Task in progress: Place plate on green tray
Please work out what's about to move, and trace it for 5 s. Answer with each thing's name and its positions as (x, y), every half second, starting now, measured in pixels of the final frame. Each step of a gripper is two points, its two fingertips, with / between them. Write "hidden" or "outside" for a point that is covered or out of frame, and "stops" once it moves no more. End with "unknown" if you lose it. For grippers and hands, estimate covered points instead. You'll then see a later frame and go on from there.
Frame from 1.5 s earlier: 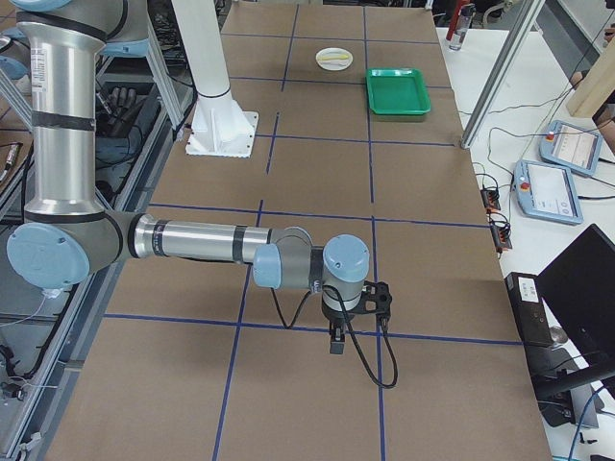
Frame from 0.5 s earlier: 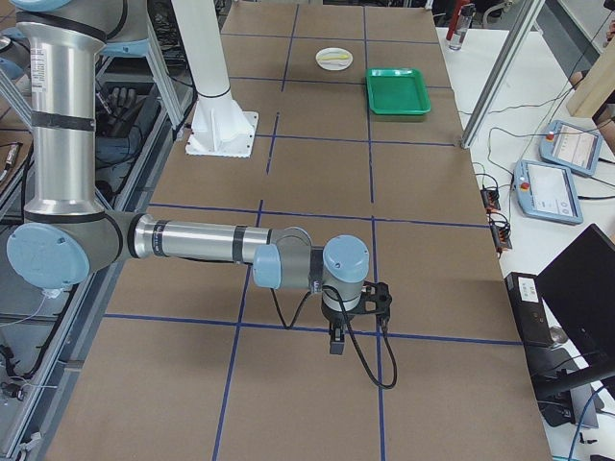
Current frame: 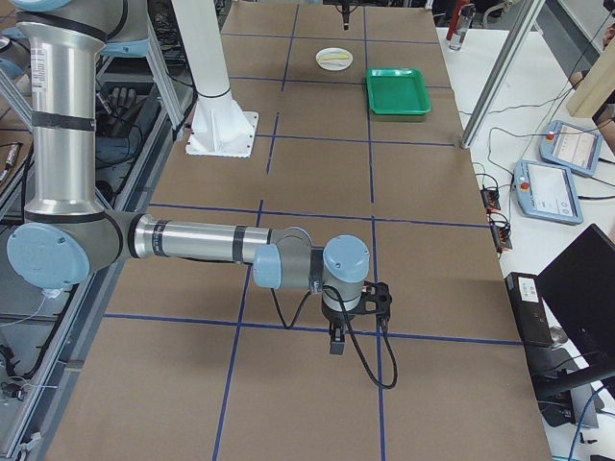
white plate with yellow utensil: (334, 59) (334, 59) (334, 59) (334, 58) (333, 58) (333, 56) (340, 48) (348, 40) (361, 38) (381, 42) (389, 58)
robot's left gripper: (343, 25)/(343, 34) (334, 40)/(334, 48) (329, 47)/(329, 55) (329, 51)/(329, 56) (329, 53)/(329, 55) (330, 50)/(330, 50) (331, 38)/(331, 38) (334, 33)/(334, 33) (360, 32)/(360, 32) (379, 42)/(379, 42) (386, 58)/(386, 58)

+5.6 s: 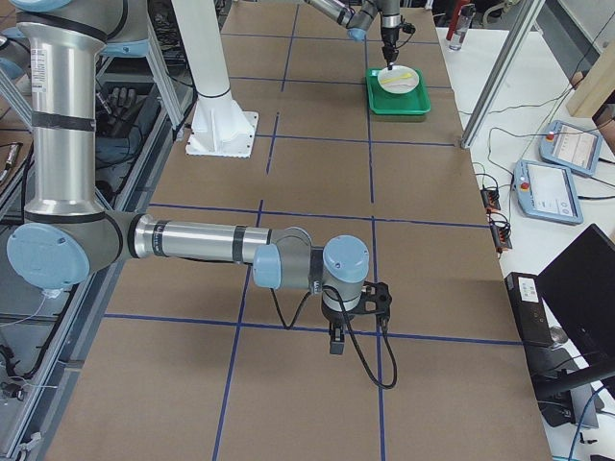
robot's left gripper: (387, 73)/(387, 73) (383, 81)/(384, 82) (381, 82)/(384, 83) (384, 69)/(390, 73) (384, 45)/(388, 49) (379, 13)/(378, 20) outside/(359, 6) outside/(342, 2) outside/(334, 0) stops

